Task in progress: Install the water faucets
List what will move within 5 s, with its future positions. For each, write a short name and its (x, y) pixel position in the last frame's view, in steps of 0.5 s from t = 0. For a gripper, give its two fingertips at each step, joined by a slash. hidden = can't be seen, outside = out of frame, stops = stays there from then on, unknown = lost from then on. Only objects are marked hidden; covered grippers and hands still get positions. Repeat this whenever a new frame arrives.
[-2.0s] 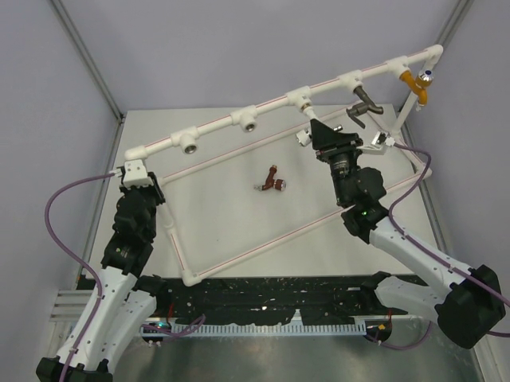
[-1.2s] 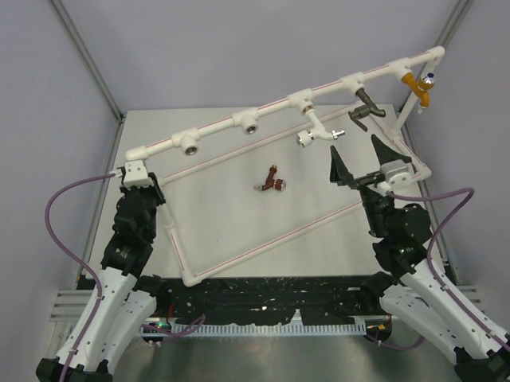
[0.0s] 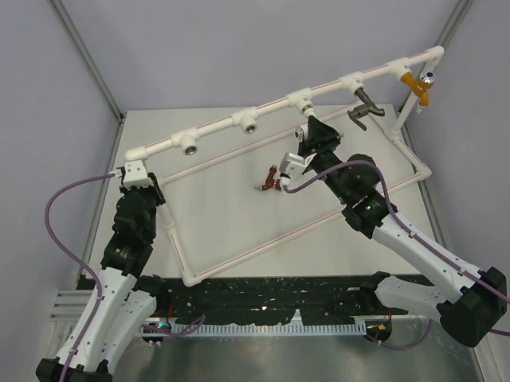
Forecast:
white faucet: (314, 128) (323, 128) (325, 129) (325, 130) (325, 130) (325, 130) (319, 131) stops
robot's right gripper: (303, 127)/(309, 117) (318, 111)/(323, 116) (341, 117)/(350, 129) (336, 141)/(370, 121) (325, 141)/(327, 120) (318, 129)/(321, 122) (316, 125)/(322, 126) (342, 117)/(344, 128) (337, 147)/(376, 134) (313, 156)/(327, 133) (310, 139)/(314, 122)

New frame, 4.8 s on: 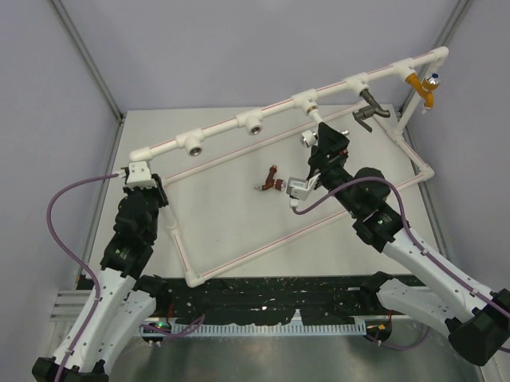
white faucet: (320, 131) (318, 130) (331, 131) (332, 131) (332, 131) (332, 131) (332, 131) (330, 131) (326, 131) stops
robot's right gripper: (313, 145)/(320, 124) (307, 128)/(316, 117) (326, 113)/(333, 118) (352, 106)/(373, 115) (354, 136)/(392, 122) (340, 140)/(350, 120) (328, 130)/(332, 117) (321, 124)/(332, 121) (335, 114)/(336, 122) (348, 125)/(382, 122) (335, 143)/(356, 122)

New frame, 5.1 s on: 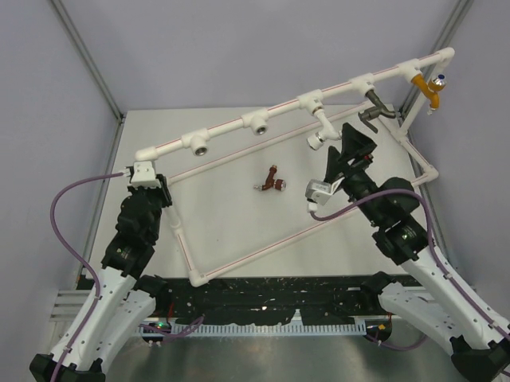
robot's right gripper: (330, 146)/(343, 124) (324, 135)/(327, 116) (316, 125)/(325, 119) (321, 117)/(324, 120) (360, 110)/(376, 115) (339, 114)/(371, 105) (351, 106)/(356, 106) (353, 115)/(368, 116) (344, 106)/(371, 99) (344, 105)/(358, 103) (347, 119)/(368, 114)

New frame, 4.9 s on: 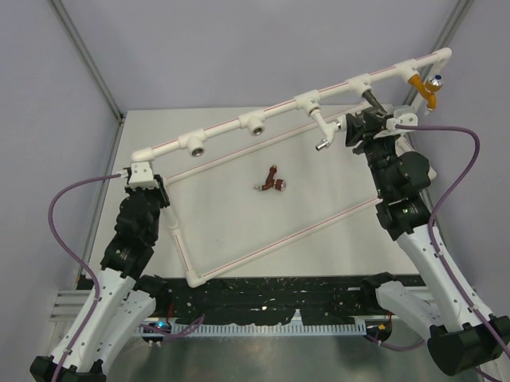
robot's right gripper: (349, 114)/(364, 112) (349, 137)/(381, 116) (332, 144)/(349, 120) (324, 134)/(337, 118) (315, 128)/(321, 127) (344, 117)/(340, 126) (348, 140)/(378, 137) (344, 145)/(364, 126) (333, 137)/(337, 117) (326, 138)/(325, 116) (319, 133)/(326, 120)

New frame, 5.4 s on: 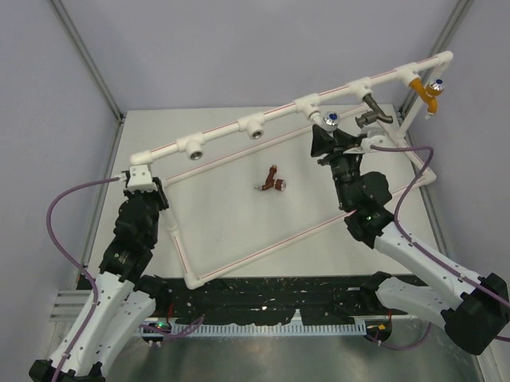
robot's right gripper: (315, 125)/(329, 124) (343, 123)/(343, 132) (349, 134)/(373, 137) (342, 147)/(367, 124) (335, 142)/(341, 121) (324, 132)/(333, 121) (337, 119)/(340, 121) (356, 122)/(367, 126) (337, 144)/(366, 122) (326, 135)/(334, 120) (320, 126)/(333, 116)

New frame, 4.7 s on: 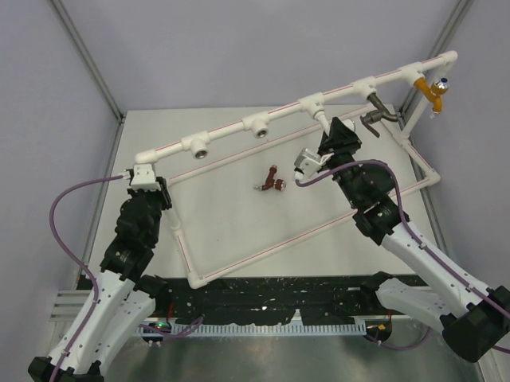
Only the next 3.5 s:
white pipe frame: (293, 165) (293, 164) (292, 163) (285, 148) (282, 142) stops
white faucet: (335, 130) (334, 127) (333, 129) (314, 106) (304, 109) stops
grey metal faucet: (378, 114) (378, 111) (376, 112) (361, 95) (351, 100) stops
orange faucet: (433, 95) (433, 92) (432, 94) (420, 81) (413, 88) stops
robot's left gripper: (156, 179)/(164, 179) (156, 179)/(164, 179) (154, 178)/(163, 177) (143, 149)/(151, 147) (131, 143)/(159, 138) (119, 188)/(151, 180) (118, 204)/(150, 198) (121, 204)/(153, 199)
robot's right gripper: (328, 125)/(334, 118) (315, 124)/(335, 113) (326, 154)/(361, 137) (351, 186)/(385, 181) (361, 183)/(391, 184) (377, 187)/(410, 191) (384, 188)/(419, 194) (383, 190)/(419, 196)

